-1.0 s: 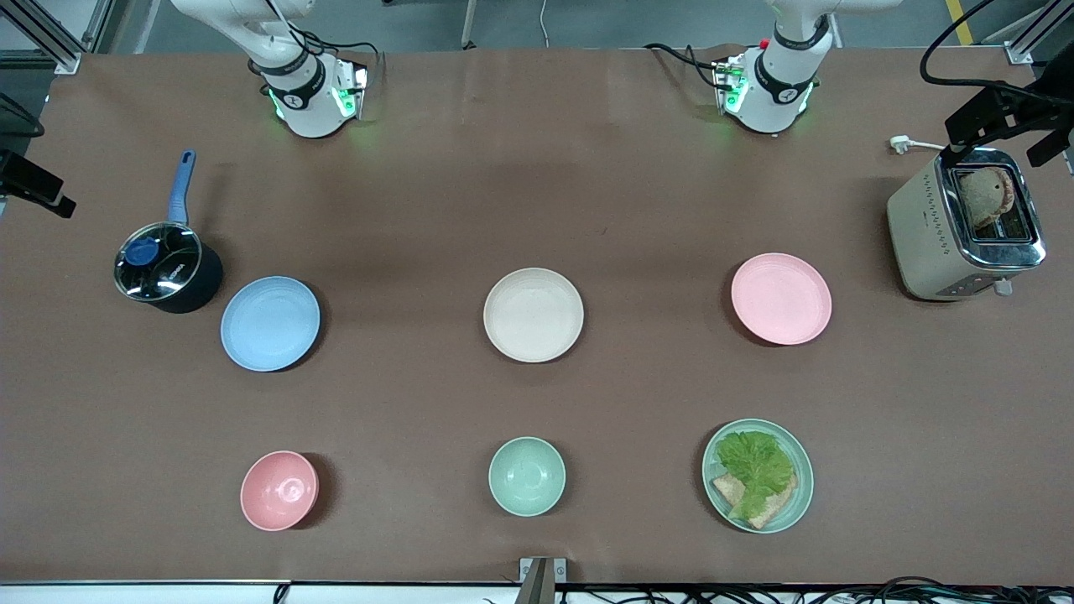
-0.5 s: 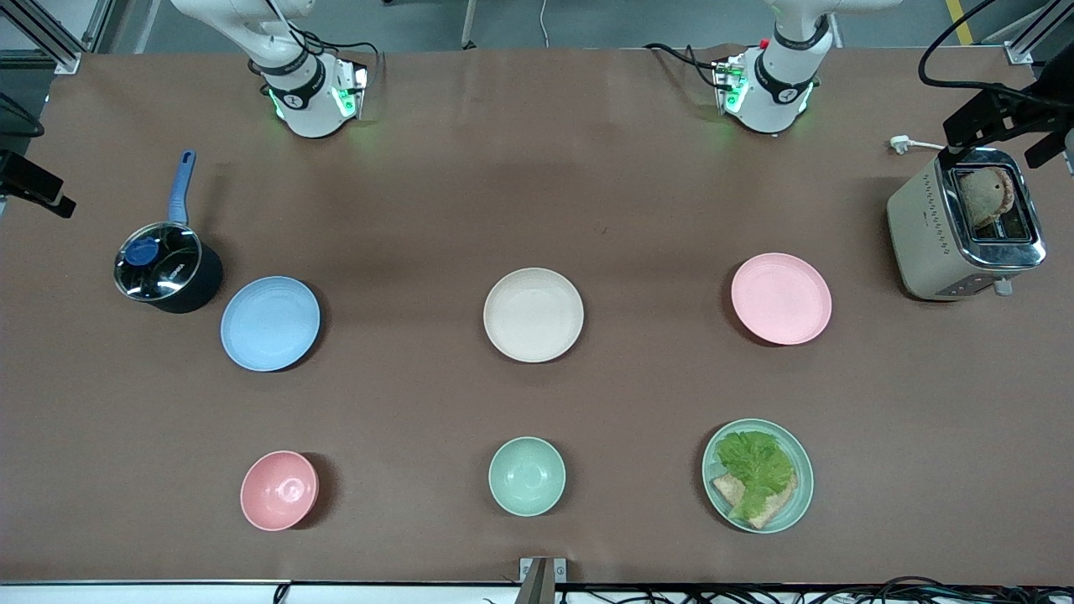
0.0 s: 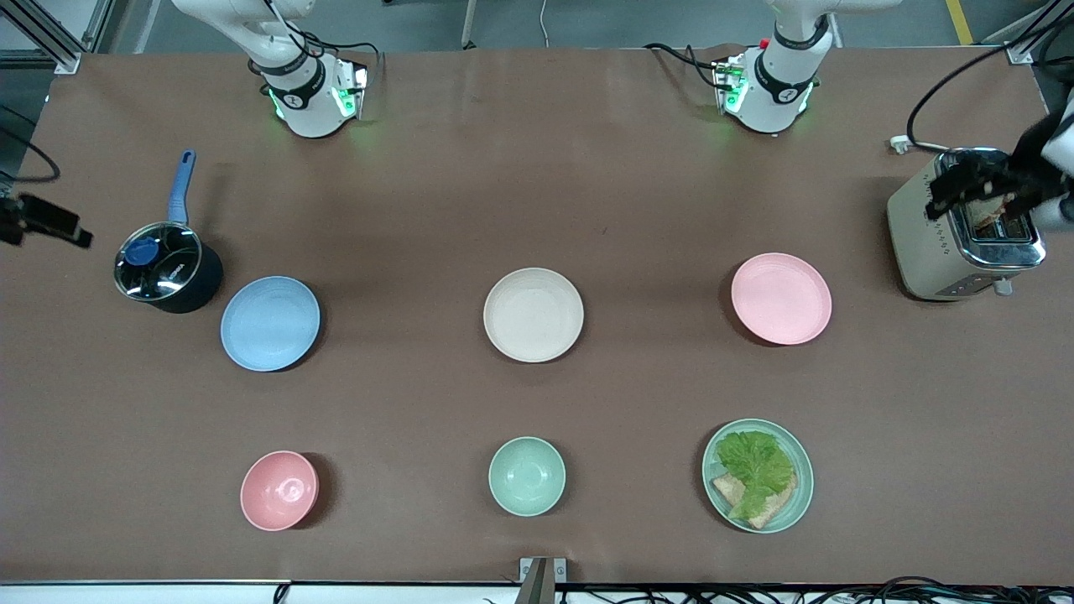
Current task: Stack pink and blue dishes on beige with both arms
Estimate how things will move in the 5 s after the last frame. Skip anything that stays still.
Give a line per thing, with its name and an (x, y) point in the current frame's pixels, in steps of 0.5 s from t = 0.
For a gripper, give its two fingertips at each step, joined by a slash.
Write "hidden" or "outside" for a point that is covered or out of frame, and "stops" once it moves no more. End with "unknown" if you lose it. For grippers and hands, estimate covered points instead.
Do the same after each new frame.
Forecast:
pink plate: (782, 299) (782, 299) (781, 299) (775, 299) (769, 299) (724, 295) (607, 283) (541, 299) (535, 315) stops
blue plate: (270, 324) (270, 324) (270, 324) (267, 325) (265, 326) (261, 330) (252, 338) (355, 350) (449, 328) (502, 302) (527, 294)
robot's left gripper: (931, 217)/(1003, 216) (868, 295)/(922, 300) (830, 314)/(868, 322) (807, 303)/(834, 311) (818, 310)/(822, 311) (793, 305)/(794, 306) (657, 288)/(659, 289) (586, 296)/(587, 296) (574, 314)/(582, 314) (591, 304)/(629, 308) (708, 306)/(762, 314)
robot's right gripper: (26, 241)/(89, 243) (133, 321)/(175, 317) (193, 335)/(225, 326) (217, 328)/(235, 323) (230, 328)/(232, 327) (193, 330)/(194, 329) (187, 339)/(188, 339) (296, 347)/(298, 347) (400, 324)/(401, 324) (450, 303)/(451, 303) (481, 293)/(482, 293)

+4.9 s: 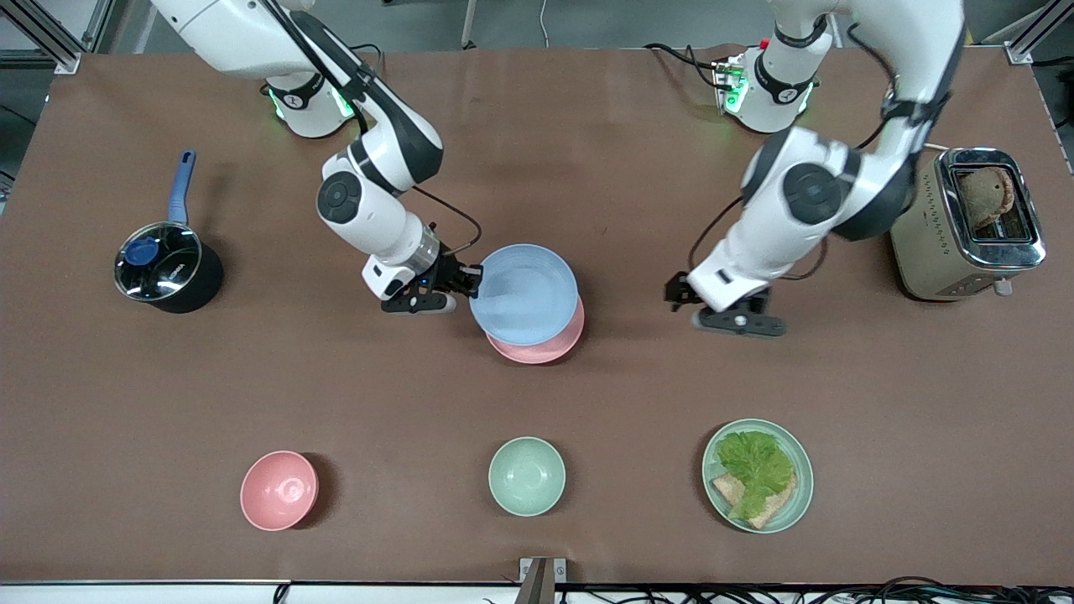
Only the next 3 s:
robot's left gripper: (675, 307)/(726, 314) (790, 283)/(853, 290) (901, 203)/(983, 210) (912, 189)/(994, 199) (917, 187)/(999, 196) (933, 165)/(1013, 170) (923, 165)/(1005, 168)
robot's right gripper: (473, 295)/(474, 295) (486, 295)/(488, 295) (483, 296)/(491, 296) (432, 296)/(470, 295) (223, 263)/(276, 275) (41, 213)/(103, 224) (9, 213)/(79, 219)

